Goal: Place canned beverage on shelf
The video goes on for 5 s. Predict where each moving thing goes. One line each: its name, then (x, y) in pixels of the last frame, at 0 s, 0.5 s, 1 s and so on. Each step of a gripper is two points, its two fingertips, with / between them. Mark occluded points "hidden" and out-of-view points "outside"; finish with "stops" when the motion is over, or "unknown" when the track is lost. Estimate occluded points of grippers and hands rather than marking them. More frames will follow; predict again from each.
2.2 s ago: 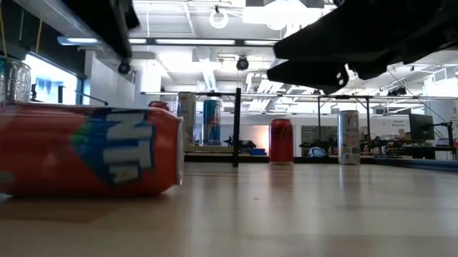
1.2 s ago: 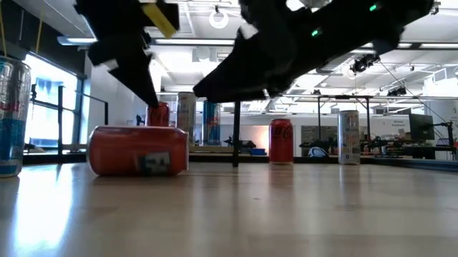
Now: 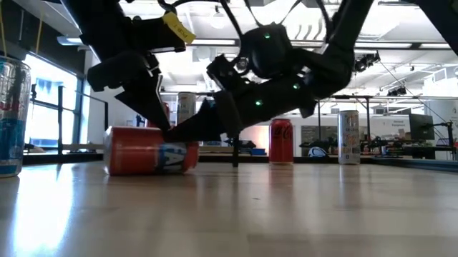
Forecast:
orange Fanta can: (151, 151) (143, 151) (161, 151) (211, 152) (209, 152) (206, 152) (244, 128) (298, 103) (333, 122) (341, 126) (337, 128)
robot's left gripper: (168, 128)/(168, 128) (165, 104)/(165, 104) (138, 16)/(138, 16) (130, 5)/(130, 5) (119, 53)/(119, 53) (119, 52)/(119, 52) (120, 49)/(120, 49) (119, 47)/(119, 47) (120, 45)/(120, 45) (121, 42)/(121, 42) (122, 47)/(122, 47)
robot's right gripper: (169, 142)/(175, 140) (174, 165)/(179, 163) (190, 148)/(193, 151) (246, 112)/(246, 116) (230, 113)/(230, 114) (225, 160)/(227, 153) (276, 136)/(268, 134) (328, 87)/(316, 89) (360, 108)/(344, 108) (368, 107)/(349, 108) (381, 100)/(368, 105)

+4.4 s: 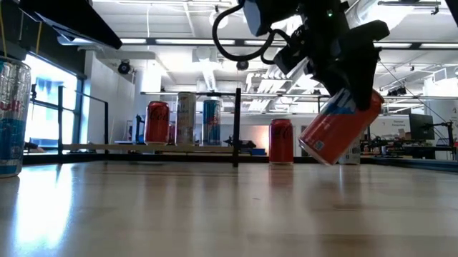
orange Fanta can: (341, 126) (338, 127) (334, 129) (331, 131) (322, 131) (315, 131) (308, 131) (307, 132) (309, 132) (302, 131) (300, 132)
robot's left gripper: (121, 42)/(121, 42) (121, 46)/(121, 46) (136, 45)/(136, 45) (137, 46)/(137, 46) (175, 54)/(175, 54) (233, 104)/(233, 104) (267, 129)/(267, 129) (271, 138)/(271, 138) (275, 147)/(275, 147) (273, 152)/(273, 152) (272, 153)/(272, 153)
robot's right gripper: (366, 108)/(348, 108) (379, 102)/(365, 106) (358, 100)/(364, 107) (335, 105)/(344, 114) (323, 107)/(334, 117) (318, 108)/(329, 118) (314, 108)/(324, 119) (312, 108)/(321, 120) (315, 108)/(322, 119) (301, 105)/(305, 114) (300, 106)/(301, 114)

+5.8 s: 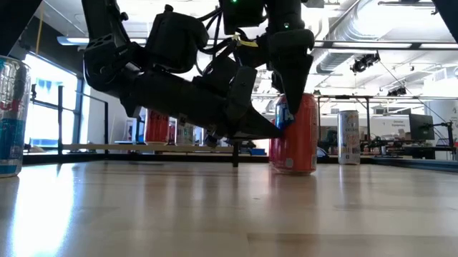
orange Fanta can: (296, 133) (288, 130) (280, 126) (276, 127) (271, 128) (274, 129) (273, 132) stops
robot's left gripper: (272, 154)/(272, 154) (261, 155)/(261, 155) (254, 132)/(254, 132) (217, 122)/(217, 122) (189, 118)/(189, 118) (190, 117)/(190, 117) (190, 117)/(190, 117) (196, 100)/(196, 100) (203, 109)/(203, 109) (197, 110)/(197, 110) (195, 100)/(195, 100)
robot's right gripper: (292, 108)/(290, 115) (290, 107)/(287, 115) (280, 102)/(279, 110) (276, 102)/(274, 111) (275, 104)/(274, 112) (273, 103)/(274, 113) (278, 79)/(273, 91) (304, 62)/(303, 61) (319, 96)/(320, 97) (285, 106)/(285, 106) (259, 87)/(259, 87)

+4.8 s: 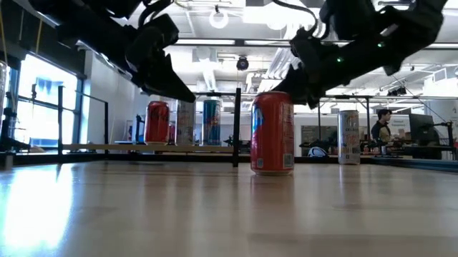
orange Fanta can: (273, 133) (271, 133) (241, 132) (233, 131) (233, 131) (229, 131) (225, 131) (220, 131) (220, 131) (203, 132) (200, 132)
robot's left gripper: (195, 100)/(195, 100) (194, 102)/(194, 102) (198, 101)/(198, 101) (201, 106)/(201, 106) (225, 120)/(225, 120) (226, 118)/(226, 118) (202, 128)/(202, 128) (172, 88)/(172, 88) (171, 81)/(168, 74) (181, 80)/(179, 65) (194, 97)/(196, 86)
robot's right gripper: (261, 101)/(261, 101) (309, 87)/(309, 87) (264, 115)/(264, 115) (262, 105)/(262, 105) (257, 100)/(257, 100) (249, 124)/(249, 124) (249, 121)/(249, 121) (226, 99)/(226, 99) (260, 91)/(260, 91) (226, 117)/(226, 117) (224, 117)/(224, 117)

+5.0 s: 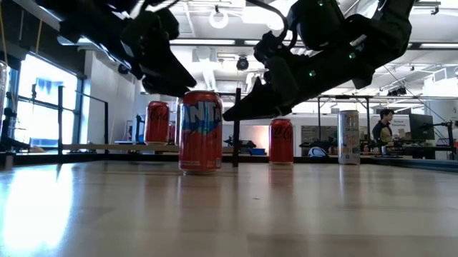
orange Fanta can: (200, 132) (206, 133) (205, 131) (170, 111) (130, 94) (117, 104) (117, 110) (117, 117) (117, 121) stops
robot's left gripper: (194, 97)/(196, 86) (212, 105)/(215, 97) (210, 107)/(213, 101) (179, 83)/(182, 74) (131, 69)/(139, 66) (125, 82)/(133, 84) (124, 97)/(134, 98) (122, 98)/(134, 99) (122, 93)/(135, 94) (132, 70)/(138, 58) (119, 103)/(119, 103)

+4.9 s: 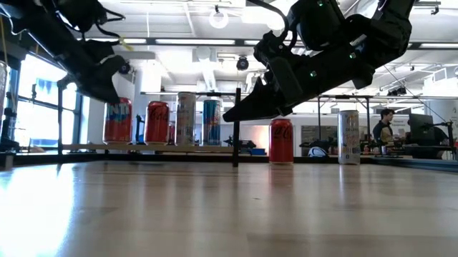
robot's left gripper: (116, 102)/(119, 102) (123, 108)/(123, 108) (114, 104)/(114, 104) (108, 119)/(108, 119) (115, 121)/(115, 121) (127, 99)/(127, 99) (158, 91)/(158, 91) (165, 83)/(165, 83) (165, 83)/(165, 83) (166, 83)/(166, 83) (168, 78)/(168, 78)
robot's right gripper: (224, 118)/(224, 118) (224, 118)/(224, 118) (224, 118)/(224, 118) (224, 118)/(224, 118) (224, 118)/(224, 118) (233, 121)/(233, 121) (291, 58)/(291, 58) (329, 72)/(334, 72) (339, 99)/(355, 95) (337, 112)/(353, 108) (335, 112)/(350, 110)

